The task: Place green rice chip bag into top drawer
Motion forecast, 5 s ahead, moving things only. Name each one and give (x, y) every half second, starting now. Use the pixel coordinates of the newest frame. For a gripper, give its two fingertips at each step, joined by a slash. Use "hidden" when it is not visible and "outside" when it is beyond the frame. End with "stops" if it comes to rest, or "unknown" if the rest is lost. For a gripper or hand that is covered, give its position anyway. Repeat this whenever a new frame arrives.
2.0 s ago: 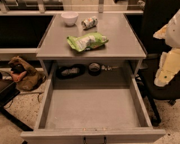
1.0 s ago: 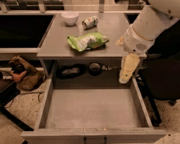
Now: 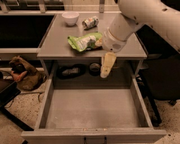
green rice chip bag: (87, 41) (87, 41) (87, 41) (87, 41) (87, 41) (87, 41) (87, 41) (88, 40) (88, 40) (88, 39) (91, 42)
robot gripper: (95, 44)/(103, 76) (88, 38)/(96, 69) (84, 35)/(93, 66) (83, 33)/(91, 63) (80, 31)/(88, 61) (77, 29)/(86, 57) (76, 25)/(87, 53) (76, 24)/(85, 49) (78, 29)/(84, 46) (79, 34)/(83, 43) (83, 36)/(85, 41)

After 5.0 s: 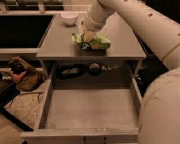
green rice chip bag: (91, 42) (94, 47) (96, 53) (96, 60) (96, 67) (93, 73) (92, 75) (92, 85) (92, 96) (91, 102) (92, 104)
robot gripper: (83, 36)/(85, 41) (86, 40)/(89, 46) (88, 46)/(90, 51) (88, 52)/(91, 58) (88, 58)/(91, 64) (85, 65)/(88, 70) (84, 66)/(87, 72) (85, 77)/(87, 83) (85, 88)/(87, 93) (84, 94)/(86, 99) (84, 97)/(86, 102)

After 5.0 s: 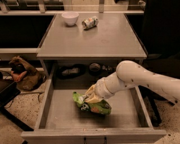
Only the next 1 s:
robot gripper: (84, 97)/(86, 102) (84, 95)/(86, 103) (85, 90)/(87, 107)

